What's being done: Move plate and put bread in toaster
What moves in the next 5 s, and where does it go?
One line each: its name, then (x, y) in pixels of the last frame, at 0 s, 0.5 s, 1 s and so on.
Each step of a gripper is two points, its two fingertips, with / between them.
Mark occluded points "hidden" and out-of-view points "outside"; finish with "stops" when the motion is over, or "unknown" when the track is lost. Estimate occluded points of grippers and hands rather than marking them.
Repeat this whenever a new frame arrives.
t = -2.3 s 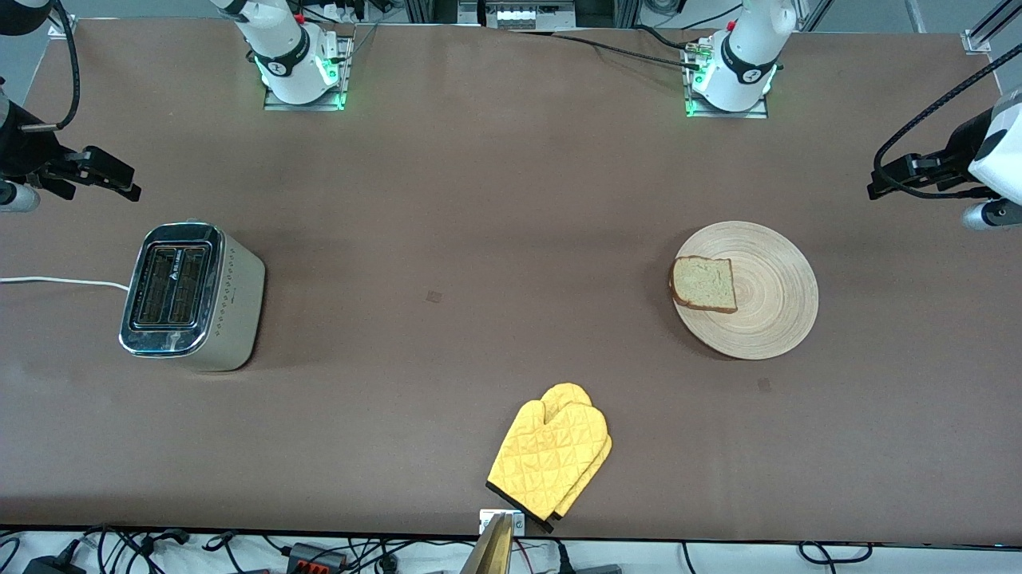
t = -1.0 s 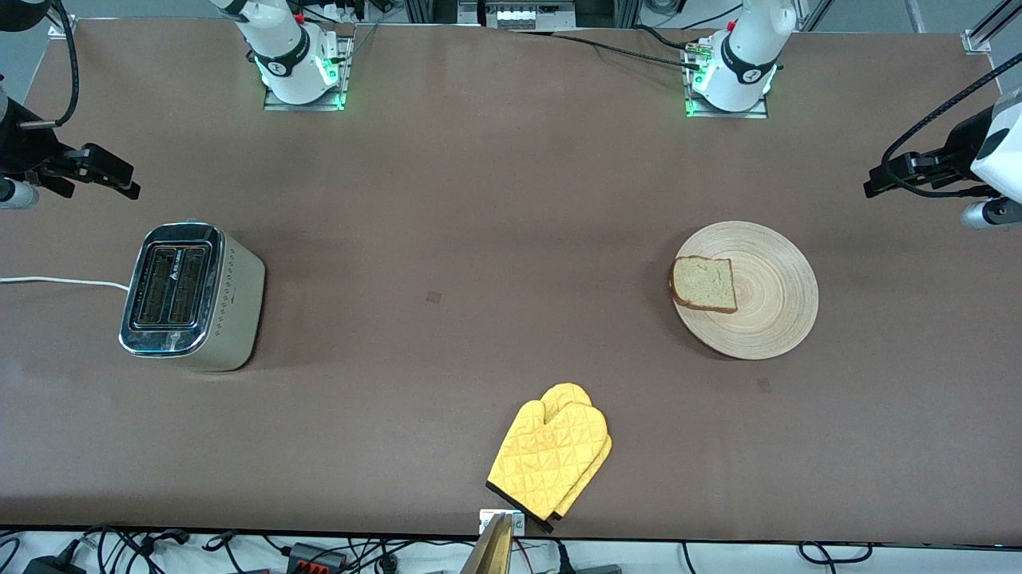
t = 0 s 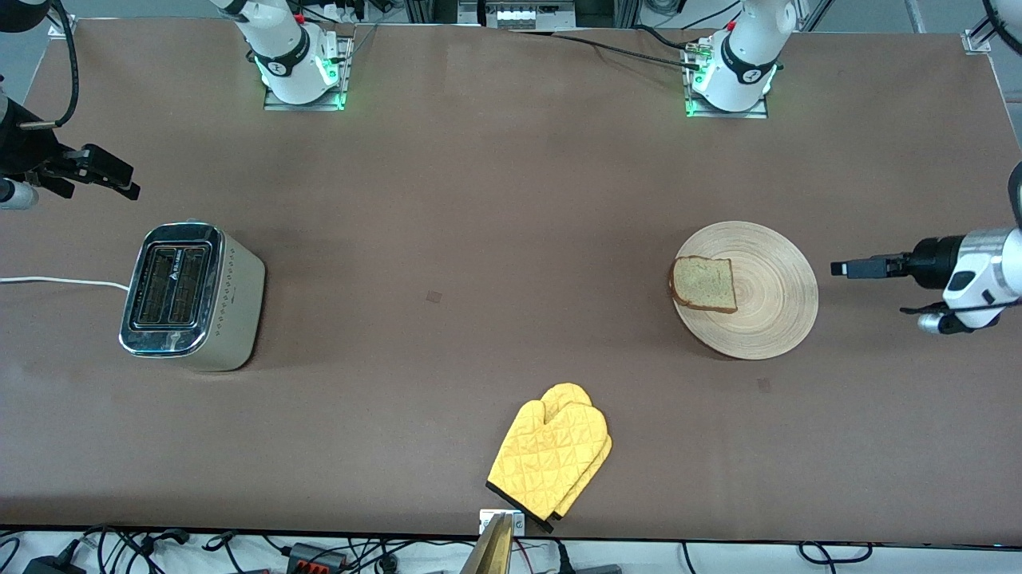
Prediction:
round wooden plate: (746, 290) (746, 290) (746, 290) (746, 290) (746, 290) (740, 290) (732, 290) (702, 288) (655, 284) (606, 282) (545, 290)
slice of bread: (703, 284) (703, 284) (703, 284) (703, 284) (703, 284) (697, 285) (688, 286) (657, 284) (610, 278) (561, 274) (500, 281)
robot's left gripper: (832, 268)/(869, 264) (840, 280)/(866, 282) (818, 279)/(837, 281) (798, 275)/(814, 277) (794, 274)/(807, 276) (795, 273)/(802, 275) (796, 270)/(798, 271) (784, 268)/(785, 268) (744, 266)/(744, 267) (679, 267)/(679, 267) (612, 274)/(613, 275)

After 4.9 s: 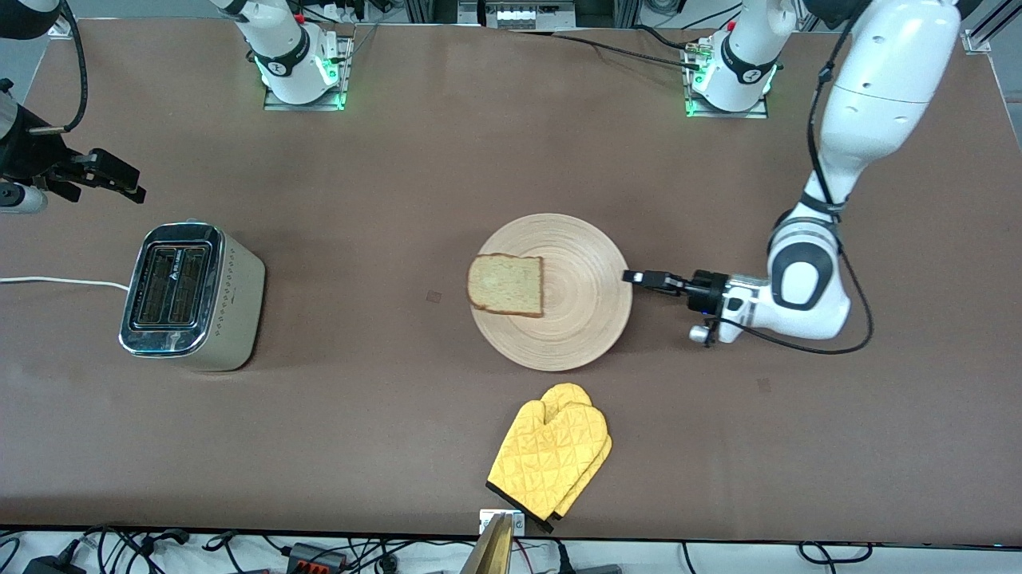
round wooden plate: (551, 292) (503, 276) (477, 269) (473, 273) stops
slice of bread: (506, 284) (461, 266) (435, 260) (432, 265) (436, 270) stops
robot's left gripper: (622, 275)/(623, 276) (573, 261)/(574, 262) (544, 258)/(545, 259) (539, 261)/(541, 262) (538, 265)/(541, 266) (543, 268)/(551, 273) (622, 275)/(629, 281) (726, 269)/(736, 276) (810, 259)/(832, 270) (832, 250)/(876, 271) (885, 236)/(944, 257)
robot's right gripper: (80, 196)/(140, 198) (84, 198)/(143, 200) (84, 199)/(143, 201) (89, 203)/(147, 204) (95, 205)/(153, 206) (103, 213)/(161, 214) (173, 236)/(227, 231) (267, 257)/(315, 252) (359, 273)/(403, 272) (377, 272)/(416, 274) (392, 266)/(425, 270)

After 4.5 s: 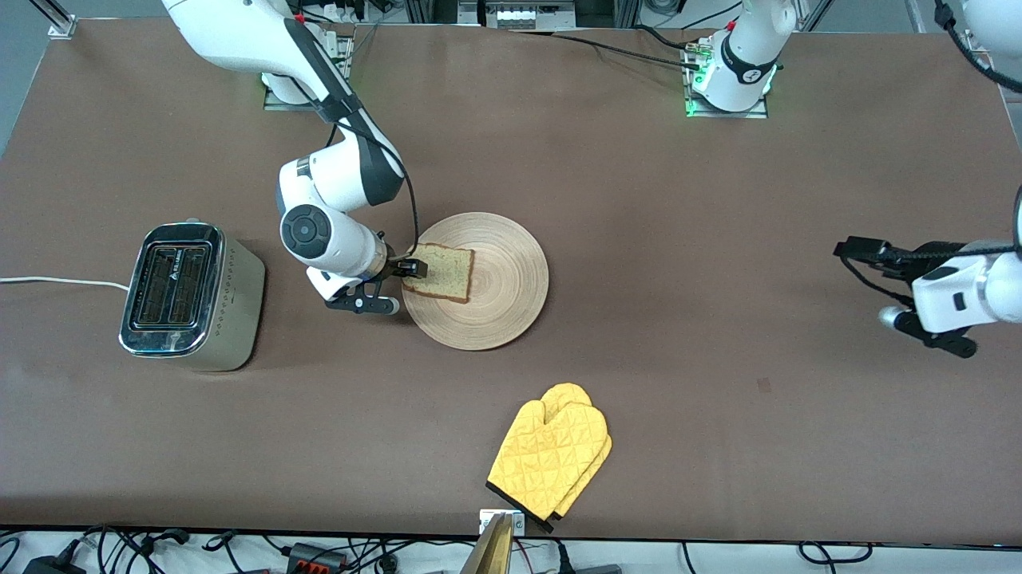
slice of bread: (438, 273) (438, 273) (438, 273) (429, 272) (396, 269) (363, 265) (310, 258) (212, 245) (173, 254) (163, 266) (164, 271)
robot's left gripper: (836, 249)/(880, 270) (886, 236)/(945, 257) (901, 227)/(964, 238) (896, 207)/(961, 213) (877, 211)/(940, 212) (851, 204)/(912, 209) stops
robot's right gripper: (378, 271)/(416, 274) (392, 266)/(424, 270) (393, 264)/(418, 268) (394, 265)/(411, 267) (402, 266)/(403, 267) (379, 266)/(381, 266) (272, 241)/(274, 241) (161, 228)/(164, 228) (124, 236)/(128, 237) (109, 251)/(112, 251) (109, 255)/(112, 255)

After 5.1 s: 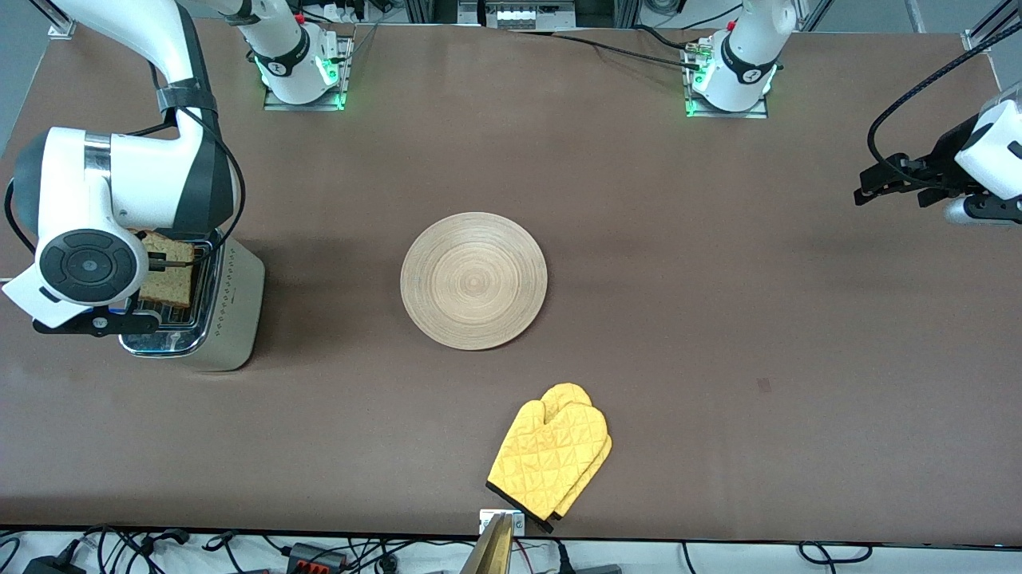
slice of bread: (164, 271) (169, 277) (173, 281) (175, 283) stops
robot's left gripper: (857, 200)/(916, 202) (856, 199)/(914, 201) (856, 198)/(914, 201) (856, 198)/(914, 201) (856, 198)/(914, 201) (862, 200)/(921, 202) (861, 203)/(921, 205) (861, 203)/(920, 205) (870, 213)/(933, 215) stops
robot's right gripper: (110, 255)/(113, 255) (115, 264)/(118, 264) (121, 265)/(124, 266) (134, 265)/(137, 265) (119, 270)/(163, 273) (112, 257)/(181, 265) (139, 253)/(202, 260) (124, 257)/(183, 266) (65, 257)/(123, 264) (67, 240)/(126, 246) (79, 203)/(138, 207)

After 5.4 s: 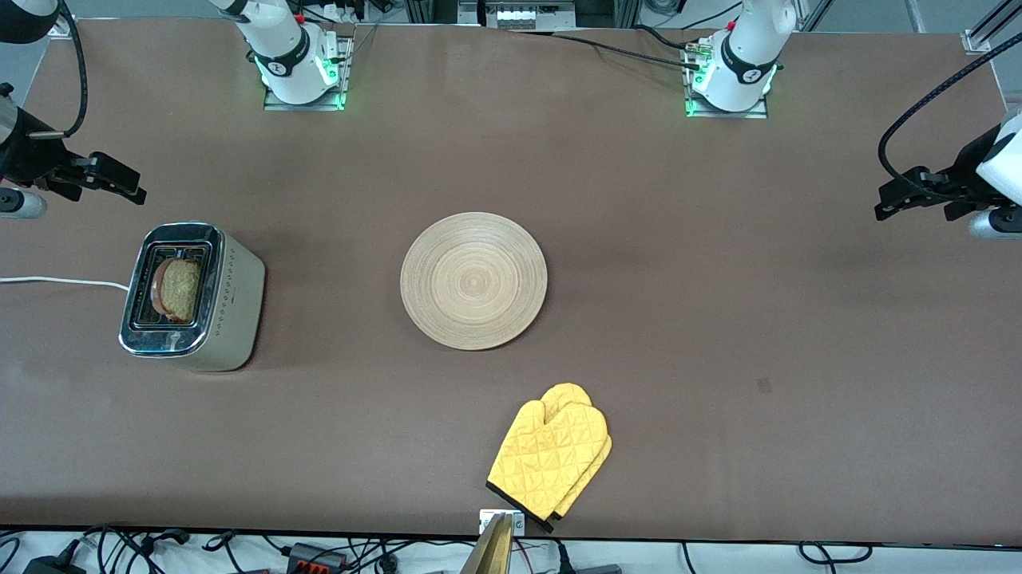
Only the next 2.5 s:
robot's left gripper: (878, 215)/(942, 215) (878, 216)/(942, 217) (872, 225)/(935, 226) (868, 232)/(931, 234) (870, 243)/(932, 244) (869, 244)/(931, 245)

